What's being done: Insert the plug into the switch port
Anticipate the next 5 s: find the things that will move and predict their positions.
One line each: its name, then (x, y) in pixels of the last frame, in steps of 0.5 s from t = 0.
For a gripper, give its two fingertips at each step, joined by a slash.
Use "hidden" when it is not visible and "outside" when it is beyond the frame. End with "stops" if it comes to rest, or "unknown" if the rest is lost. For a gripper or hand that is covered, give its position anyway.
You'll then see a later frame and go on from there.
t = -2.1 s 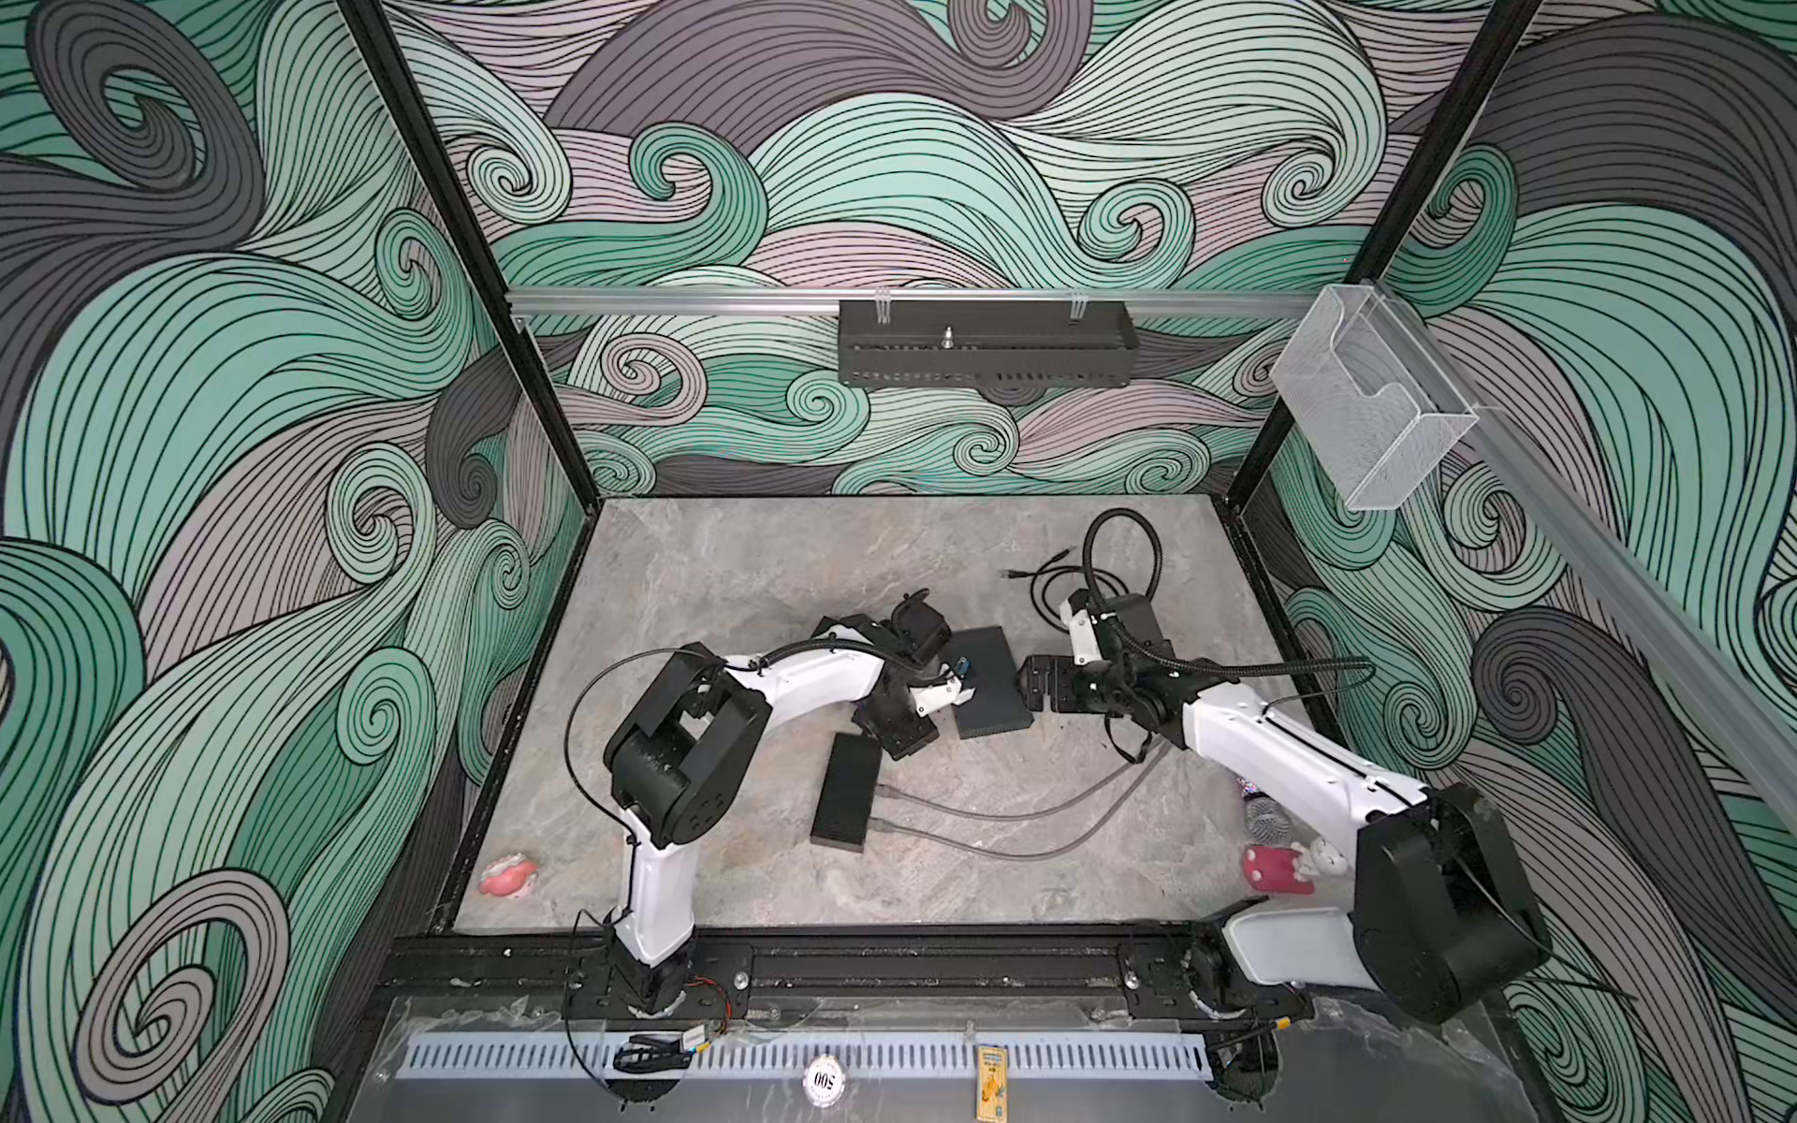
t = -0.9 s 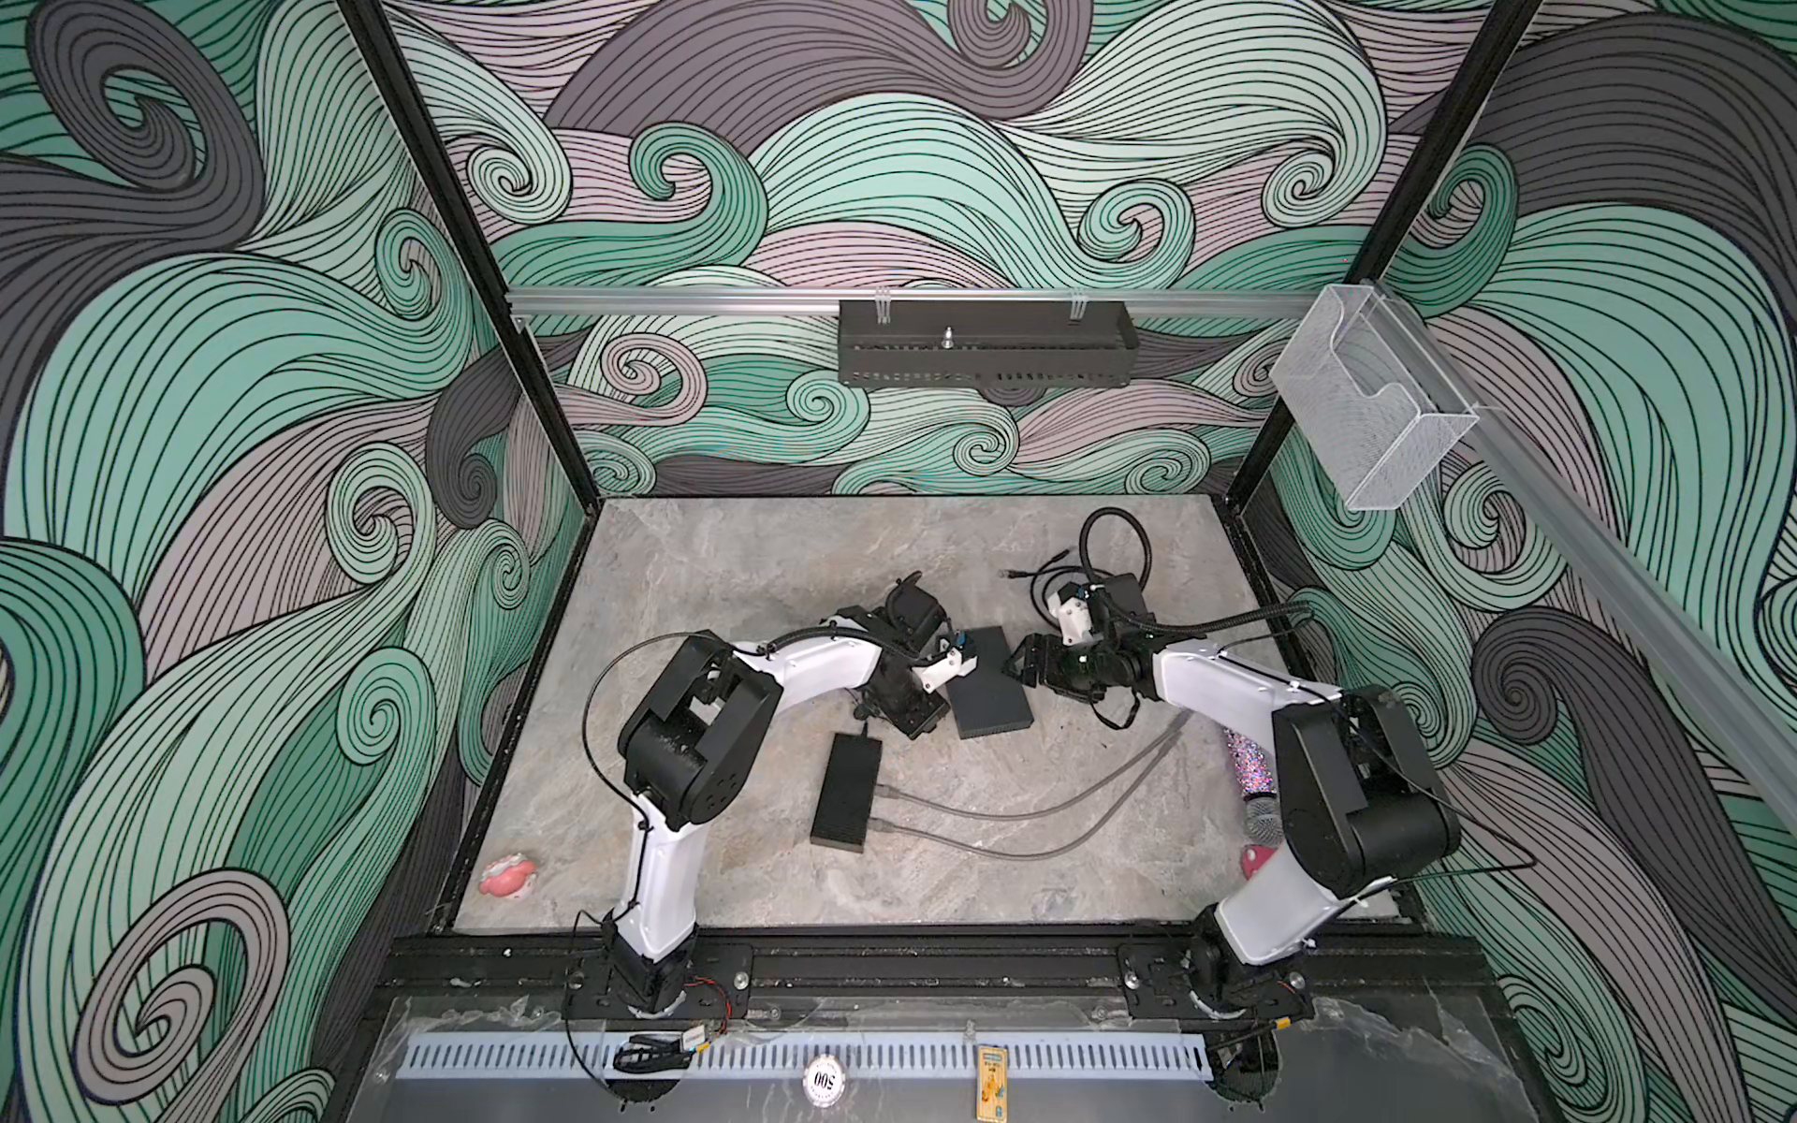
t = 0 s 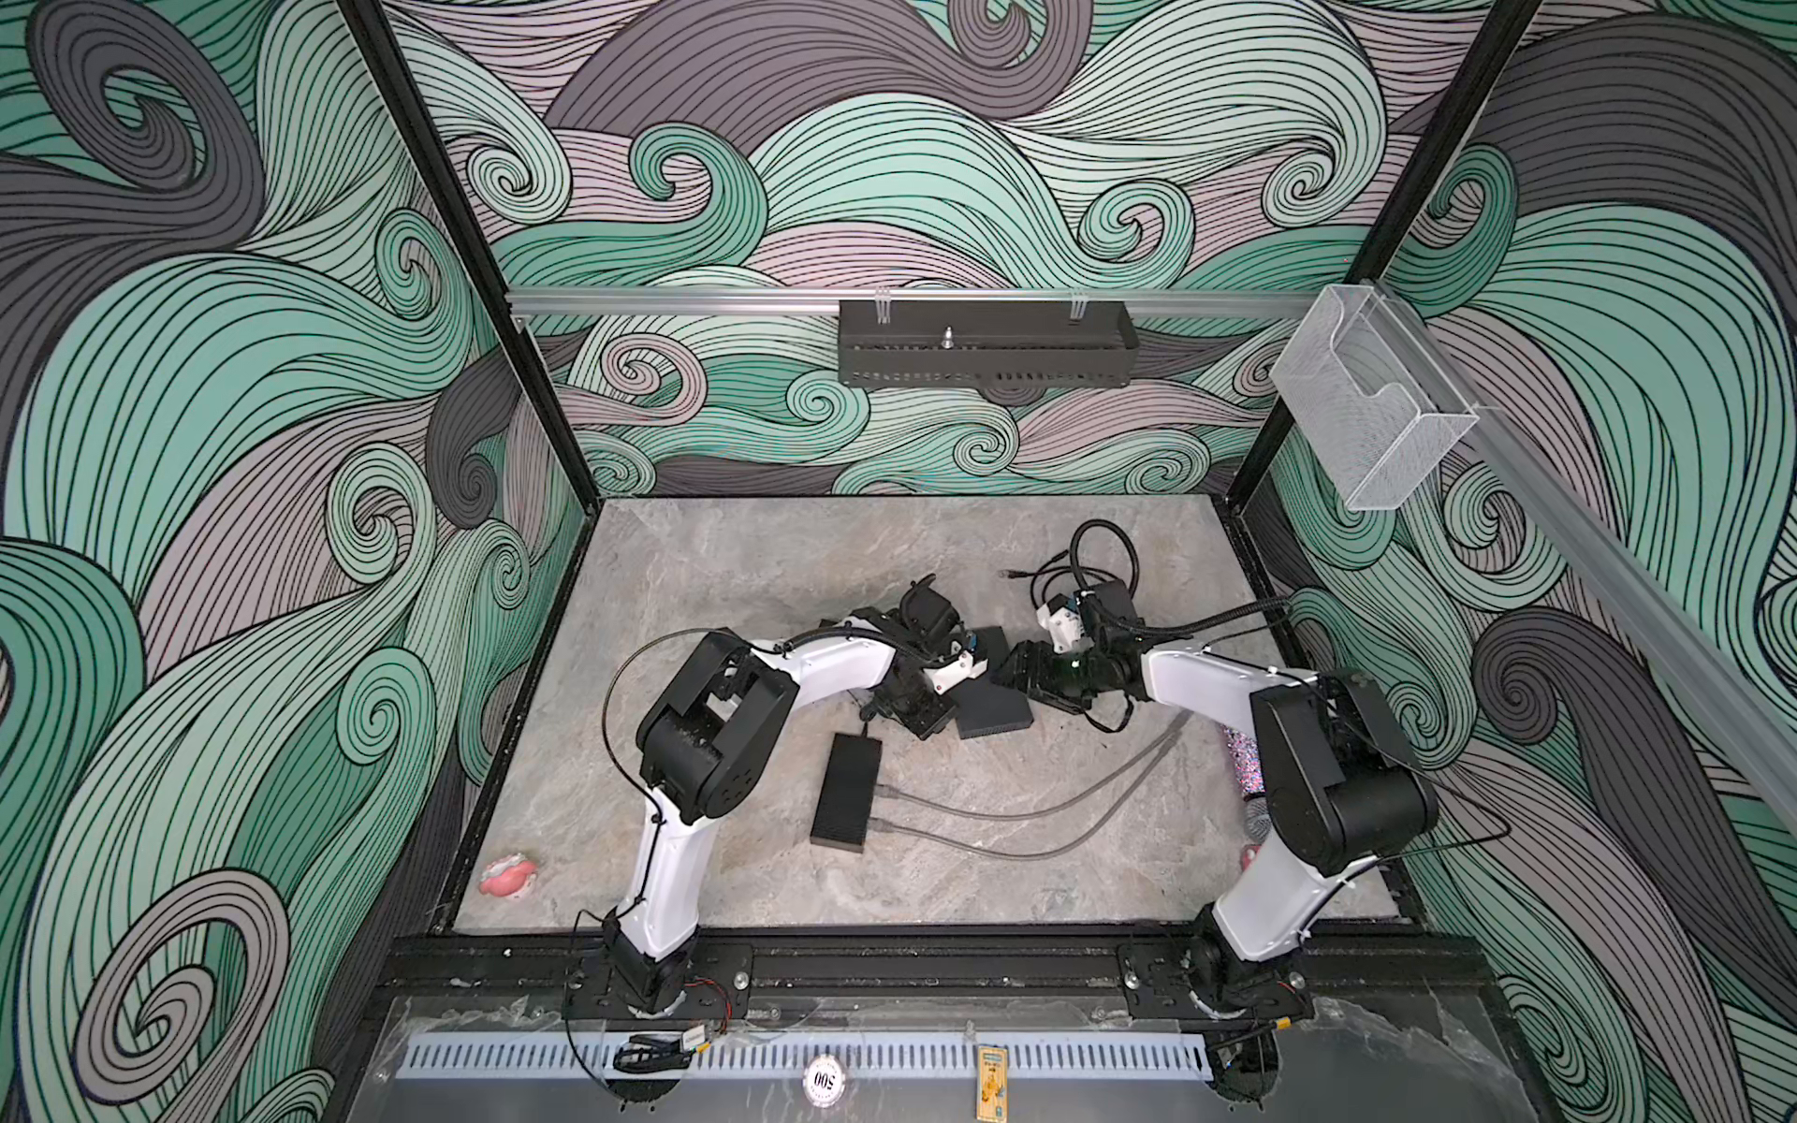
dark grey network switch: (985, 679) (985, 679) (985, 679) (985, 679) (985, 679) (985, 679) (985, 679) (982, 678) (977, 663) (968, 649) (960, 643)
robot's left gripper: (938, 725)/(940, 727) (940, 726)/(942, 728) (940, 725)/(942, 727) (941, 725)/(943, 727) (942, 727)/(944, 728) (947, 729)/(948, 731) (950, 726)/(951, 728) (948, 728)/(949, 730) (936, 702)/(938, 704) (888, 632)/(916, 664) (860, 578)/(916, 613)
robot's right gripper: (993, 678)/(1028, 693) (991, 683)/(1024, 698) (991, 684)/(1022, 698) (991, 684)/(1022, 698) (991, 684)/(1021, 698) (990, 681)/(1019, 695) (991, 677)/(1018, 690) (983, 677)/(1009, 690) (984, 679)/(1012, 693) (955, 677)/(980, 693) (993, 639)/(1038, 662)

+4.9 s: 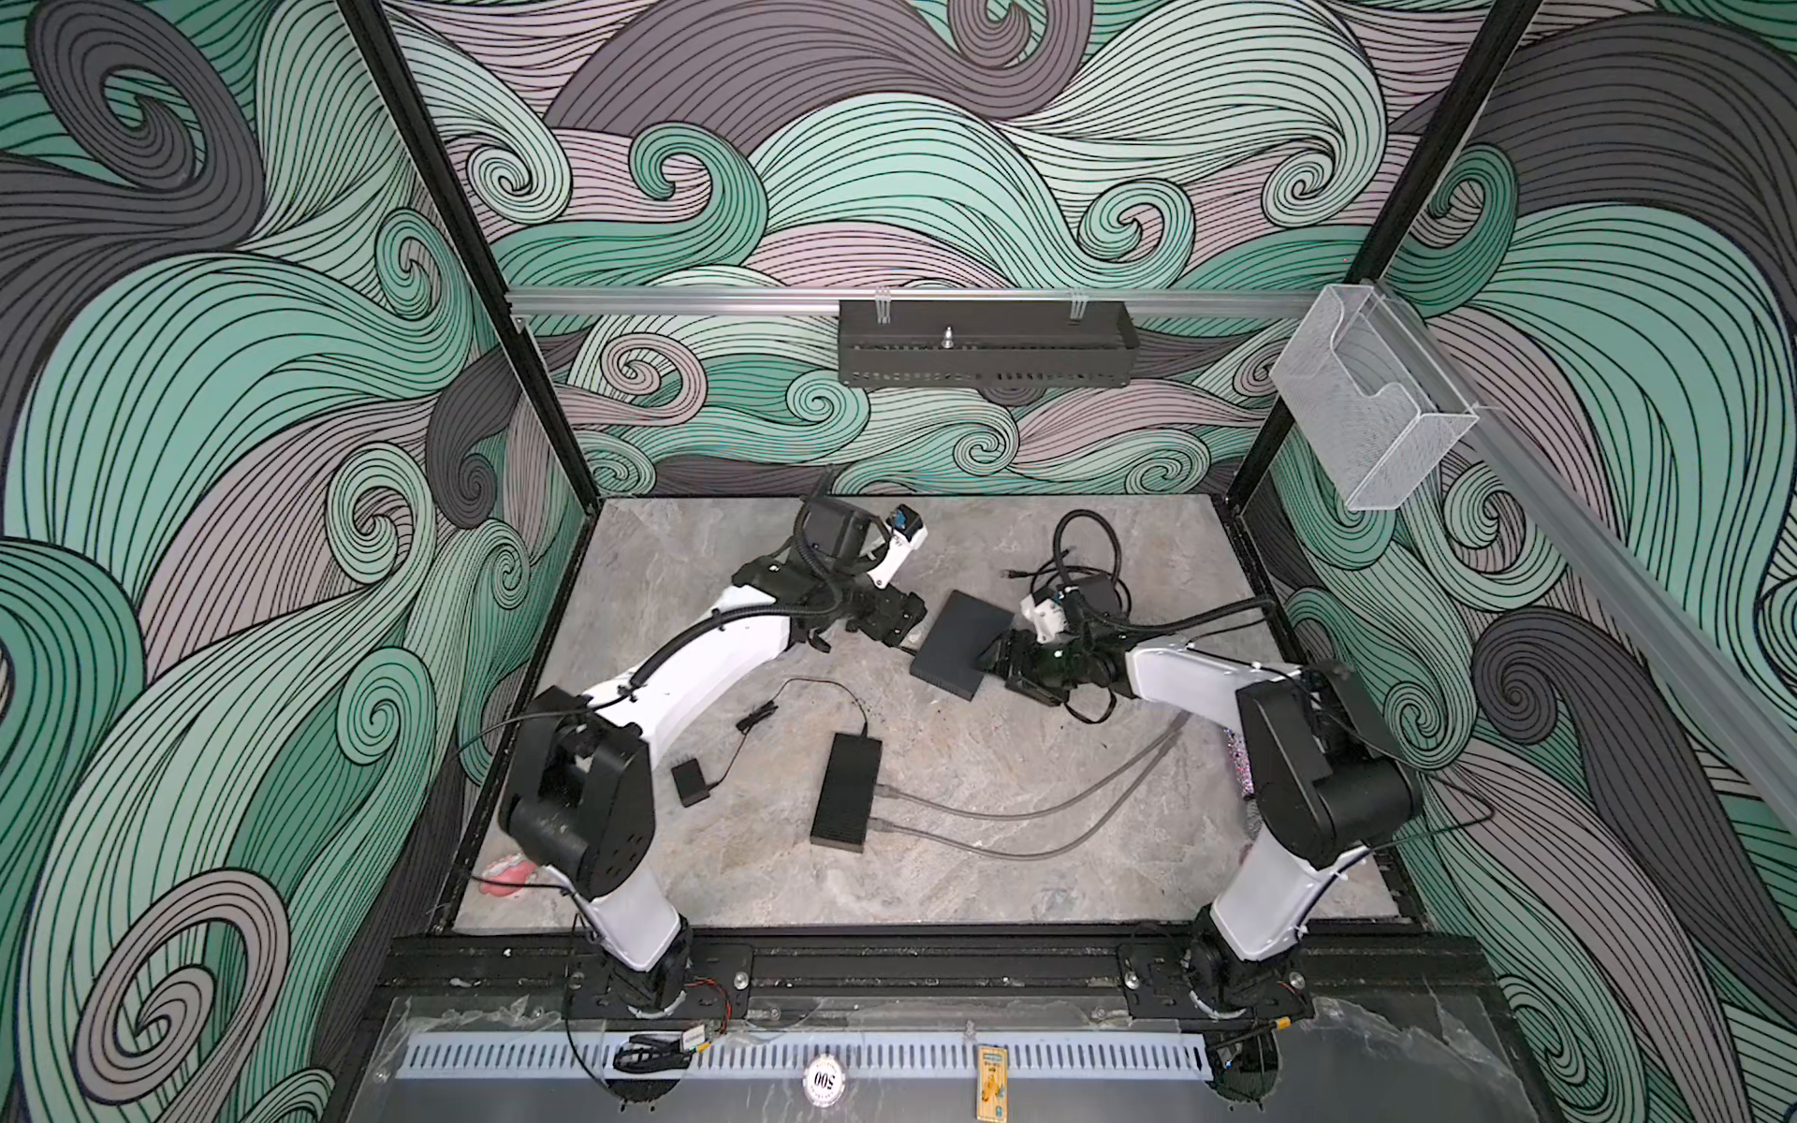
coiled black cable with plug: (1075, 598) (1075, 598) (1075, 598) (1075, 598) (1075, 598) (1075, 598) (1070, 608) (1061, 664) (1050, 723) stops
robot's left gripper: (878, 580)/(921, 612) (853, 579)/(913, 604) (856, 574)/(916, 598) (863, 576)/(920, 602) (873, 576)/(927, 603) (884, 584)/(934, 611) (885, 579)/(935, 607) (884, 575)/(929, 601) (924, 605)/(953, 644) (968, 633)/(989, 656) (987, 636)/(1005, 647)
robot's right gripper: (974, 664)/(1006, 682) (1028, 565)/(1082, 577) (1025, 563)/(1043, 556) (1023, 576)/(1042, 554) (1026, 569)/(1034, 539) (1023, 586)/(1029, 560) (1018, 580)/(1018, 576) (1018, 564)/(1019, 559) (1042, 631)/(1045, 624) (1017, 647)/(1019, 641) (1019, 643)/(1021, 637)

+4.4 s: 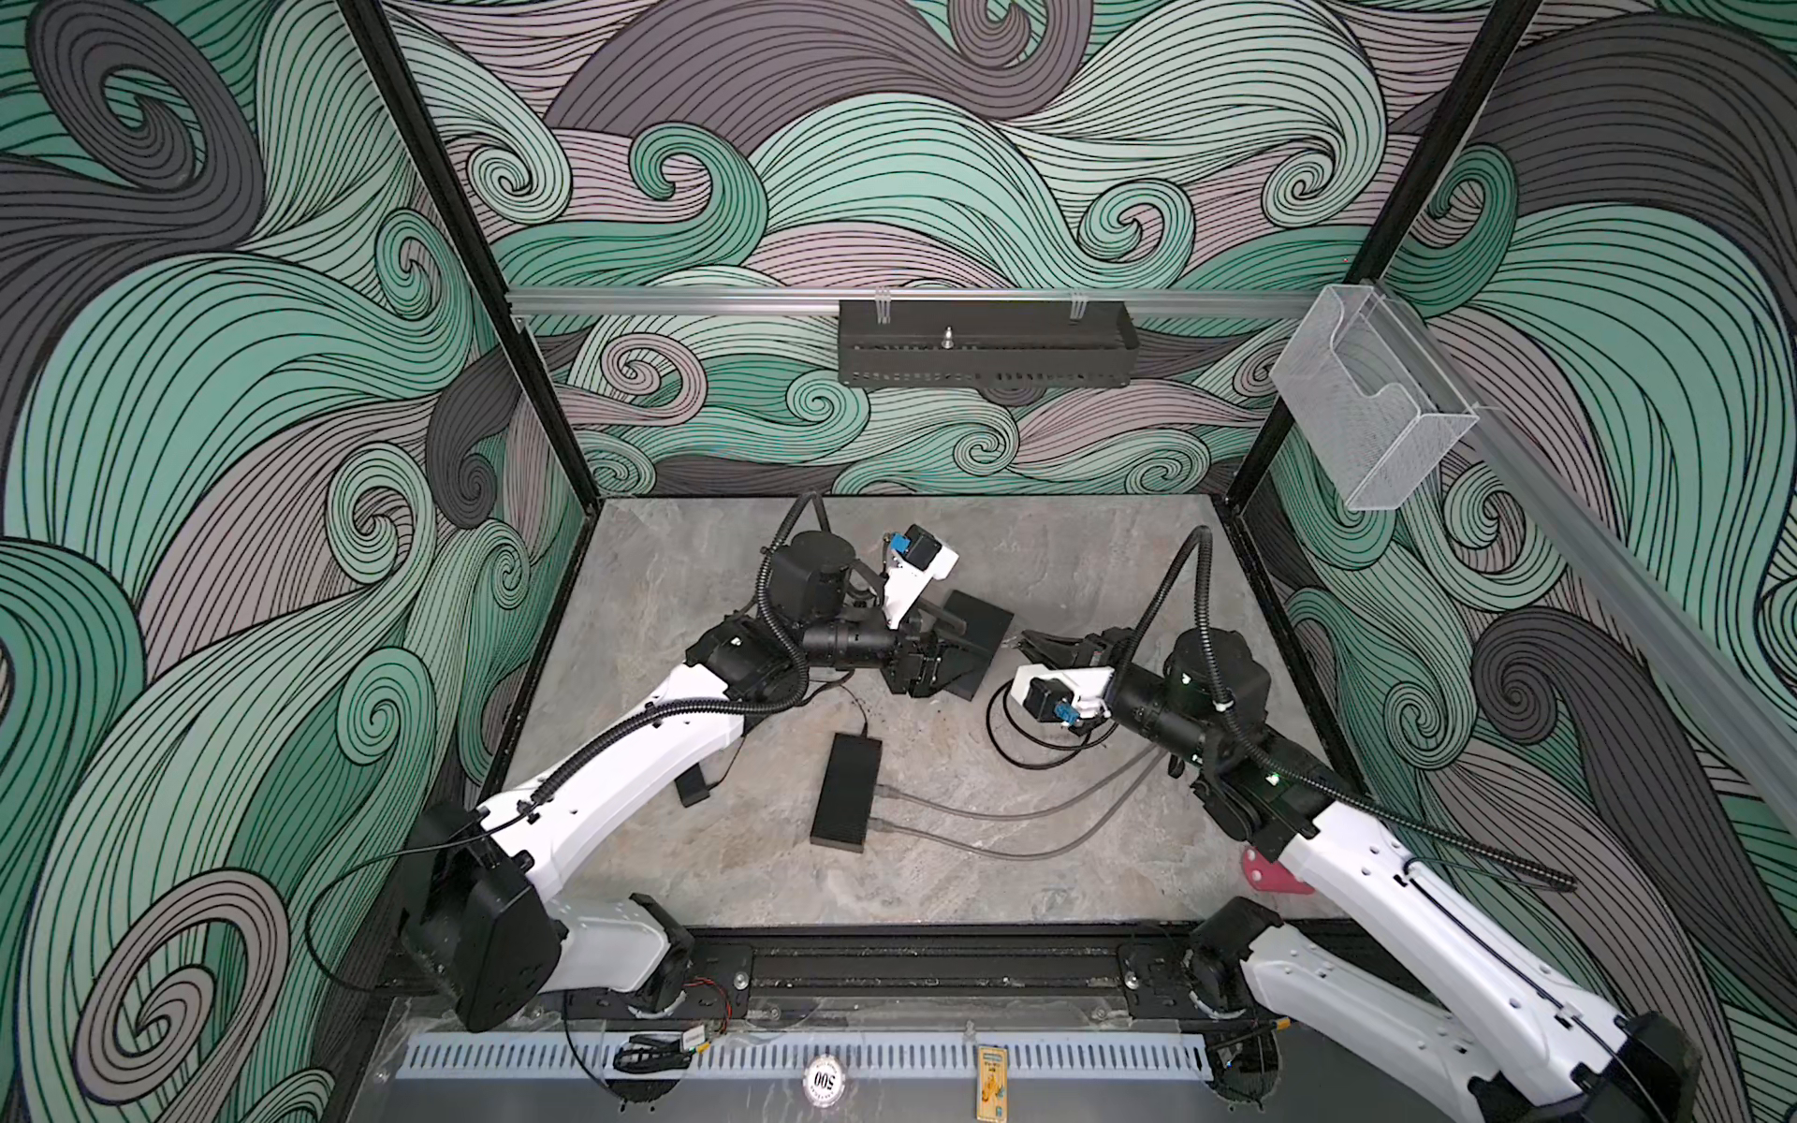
coiled black cable with plug: (1042, 719) (1044, 727) (1045, 736) (1047, 744) (1047, 744) (1039, 739) (1004, 731) (989, 770) stops
robot's left gripper: (965, 627)/(988, 658) (984, 631)/(1002, 644) (991, 633)/(1008, 637) (995, 633)/(1006, 635) (999, 634)/(1006, 634) (999, 634)/(1003, 634) (939, 664)/(940, 670) (937, 728)/(936, 735) (940, 731)/(939, 739) (942, 733)/(940, 741) (946, 718)/(942, 748)
robot's right gripper: (1021, 642)/(1023, 635) (1017, 646)/(1019, 640) (1016, 634)/(1018, 628) (1013, 636)/(1015, 629) (1012, 635)/(1014, 629) (1009, 642)/(1015, 625) (1029, 686)/(1056, 644) (982, 764)/(987, 744) (964, 763)/(968, 743) stops

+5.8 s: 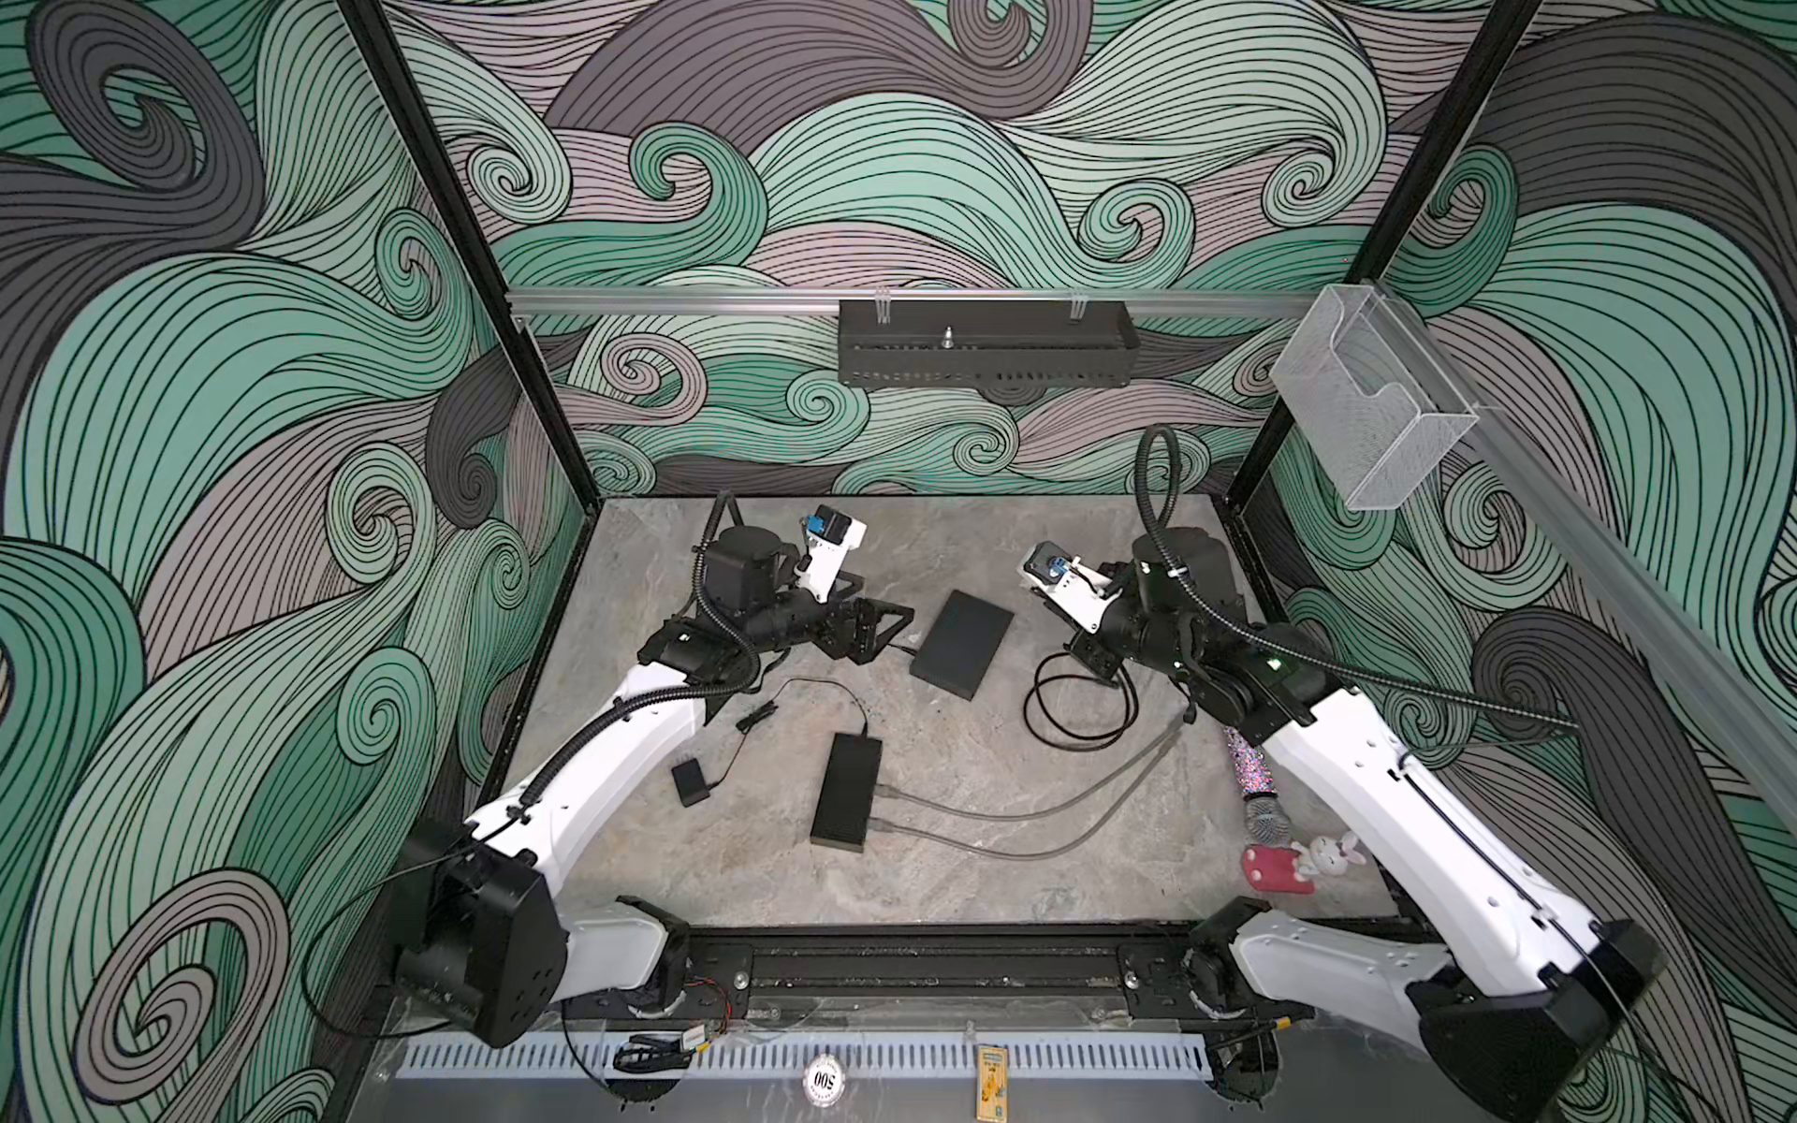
dark grey network switch: (960, 643) (960, 643) (960, 643) (960, 643) (959, 642) (955, 637) (952, 634) (952, 634) (943, 641) (921, 659) (913, 665)
coiled black cable with plug: (1078, 702) (1090, 698) (1097, 696) (1101, 694) (1101, 696) (1090, 710) (1092, 733) (1104, 759) (1100, 764) (1093, 766) (1079, 768)
robot's left gripper: (863, 582)/(909, 612) (888, 585)/(921, 593) (898, 619)/(924, 619) (907, 610)/(932, 611) (920, 627)/(945, 628) (912, 619)/(937, 621) (901, 579)/(931, 578) (951, 540)/(1000, 565) (955, 549)/(999, 585) (936, 585)/(976, 621) (877, 577)/(930, 587)
robot's right gripper: (1050, 603)/(1053, 599) (1012, 689)/(1014, 686) (1010, 689)/(1011, 686) (1015, 696)/(1018, 694) (1006, 686)/(1008, 683) (982, 687)/(983, 684) (997, 711)/(1000, 710) (1040, 693)/(1044, 693) (1051, 692)/(1055, 691) (1055, 707)/(1059, 707) (1023, 745)/(1026, 744)

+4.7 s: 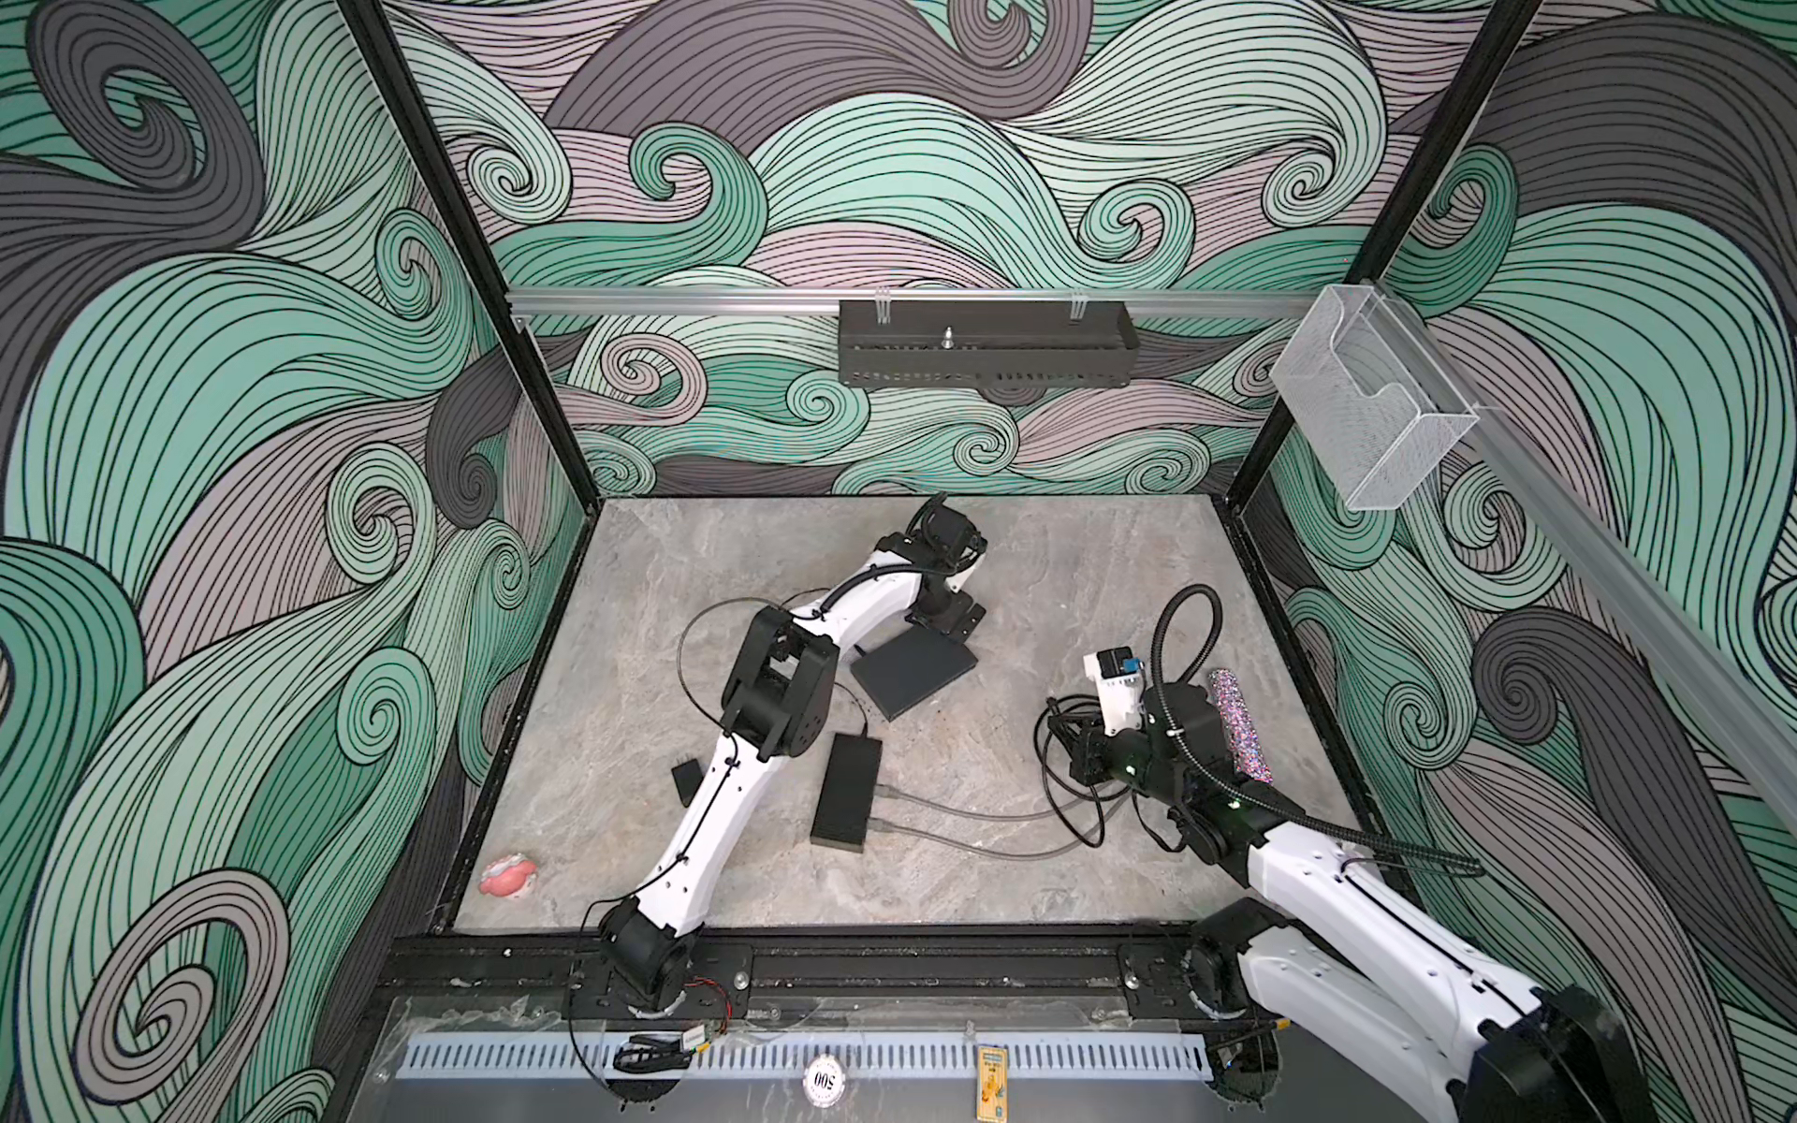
coiled black cable with plug: (1089, 766) (1072, 768) (1055, 763) (1043, 750) (1045, 755) (1048, 765) (1041, 763) (1035, 759) (1030, 758) stops
robot's left gripper: (918, 594)/(965, 626) (834, 561)/(881, 560) (857, 635)/(874, 630) (867, 658)/(885, 653) (858, 666)/(880, 662) (878, 618)/(903, 620) (886, 651)/(912, 656) stops
robot's right gripper: (1050, 721)/(1053, 721) (999, 753)/(1002, 752) (951, 712)/(953, 712) (940, 701)/(942, 701) (945, 709)/(947, 709) (944, 749)/(946, 748) (940, 735)/(943, 734) (942, 733)/(945, 732) (933, 732)/(936, 730) stops

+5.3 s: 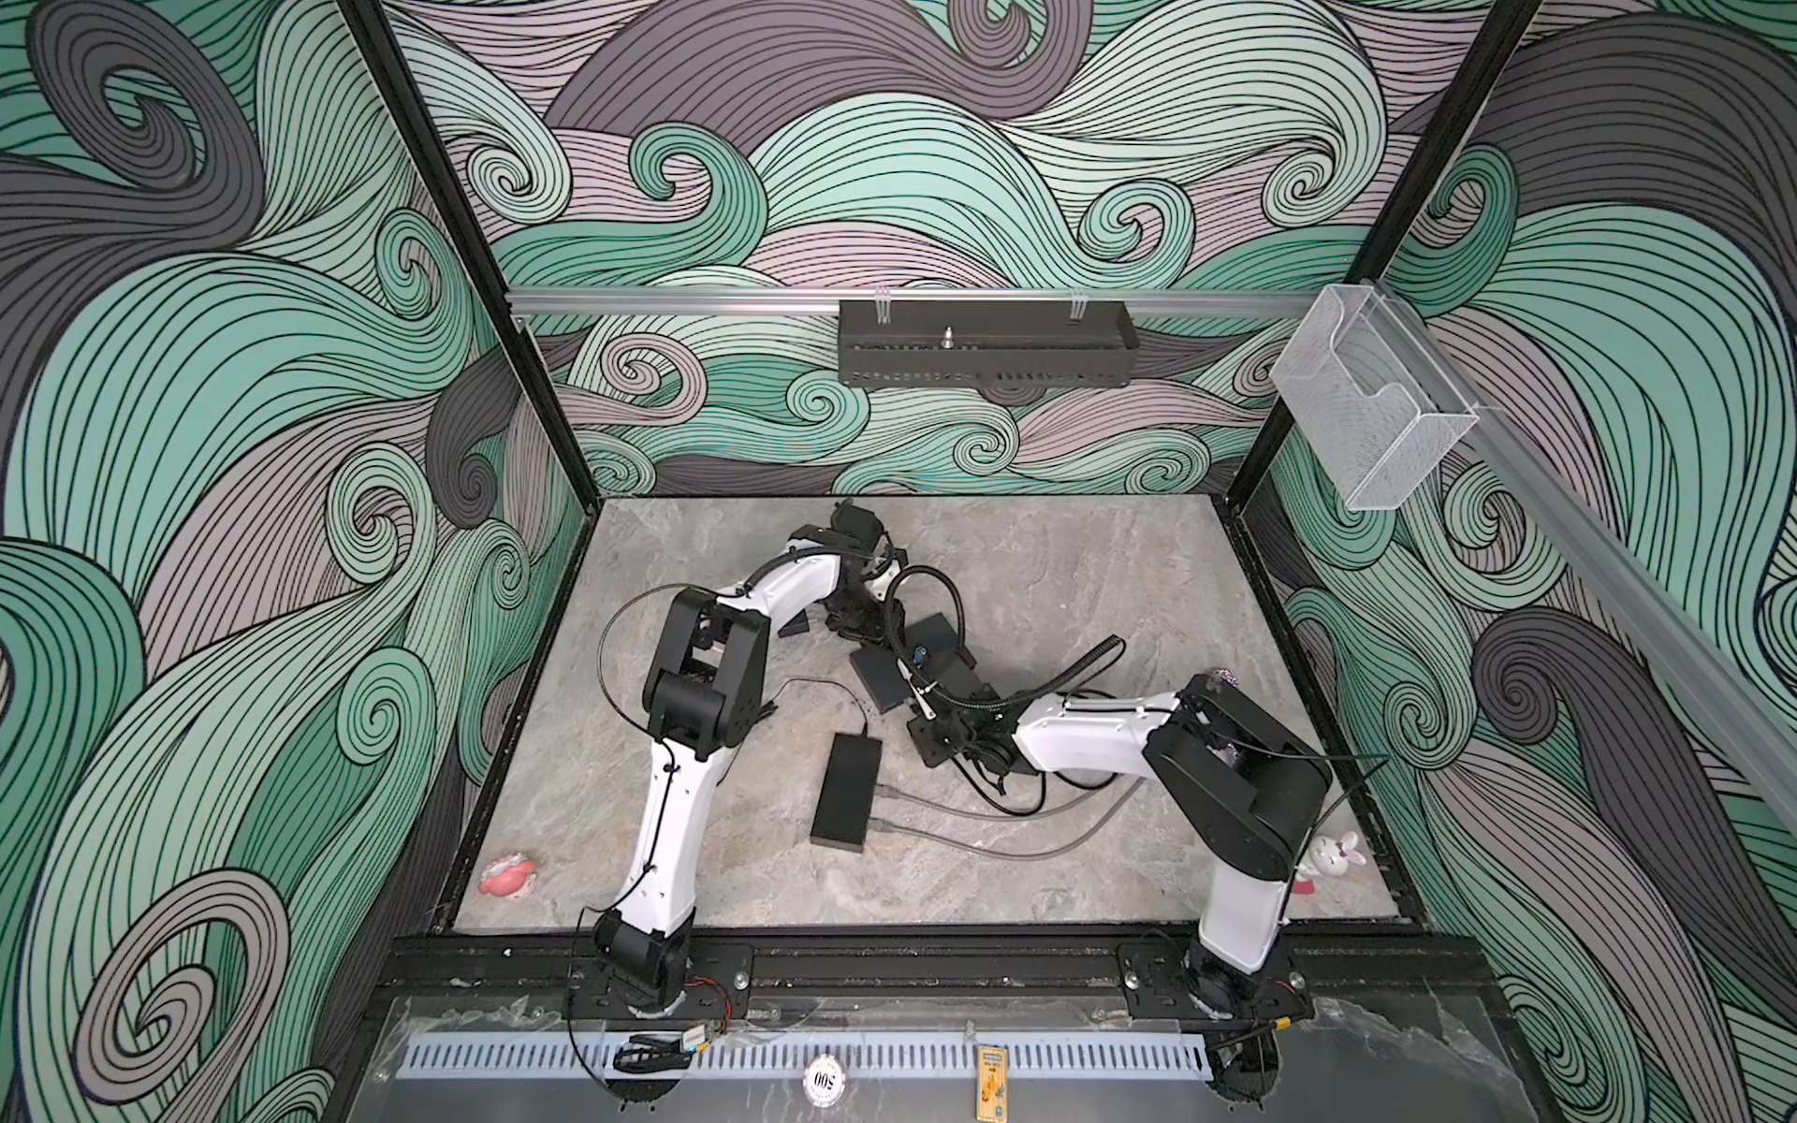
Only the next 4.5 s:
coiled black cable with plug: (1014, 752) (1009, 750) (1014, 752) (1025, 744) (1033, 736) (1036, 730) stops

